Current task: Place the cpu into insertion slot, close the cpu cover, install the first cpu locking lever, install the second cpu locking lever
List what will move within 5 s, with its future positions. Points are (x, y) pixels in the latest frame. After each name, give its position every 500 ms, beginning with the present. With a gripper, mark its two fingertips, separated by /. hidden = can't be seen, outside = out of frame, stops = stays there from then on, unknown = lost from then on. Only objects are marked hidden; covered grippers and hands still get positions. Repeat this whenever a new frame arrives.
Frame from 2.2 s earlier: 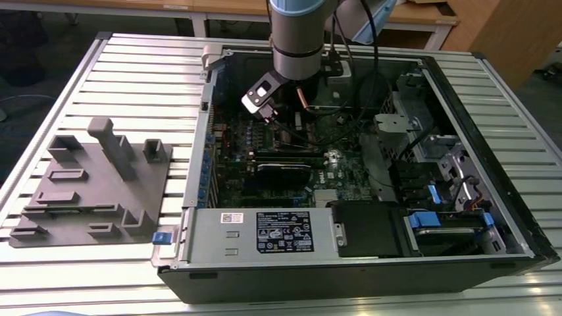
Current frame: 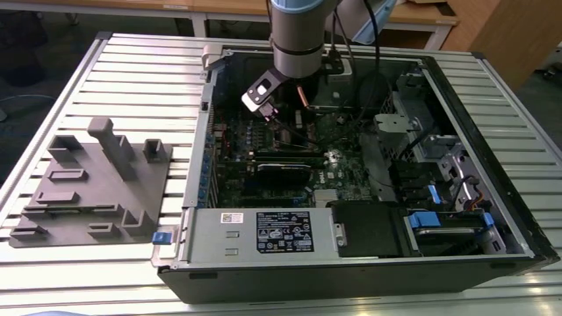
gripper: (296, 147)/(294, 128) (297, 144)/(295, 125) (297, 142)/(295, 123) (297, 142)/(295, 123) (296, 139)/(295, 127) (296, 136)/(296, 131) stops

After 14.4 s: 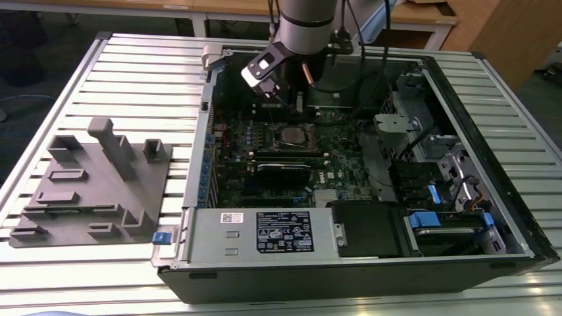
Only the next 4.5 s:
gripper: (294, 124)/(294, 124) (294, 121)/(294, 121) (295, 118)/(295, 118) (295, 116)/(295, 115) (296, 113)/(296, 113) stops

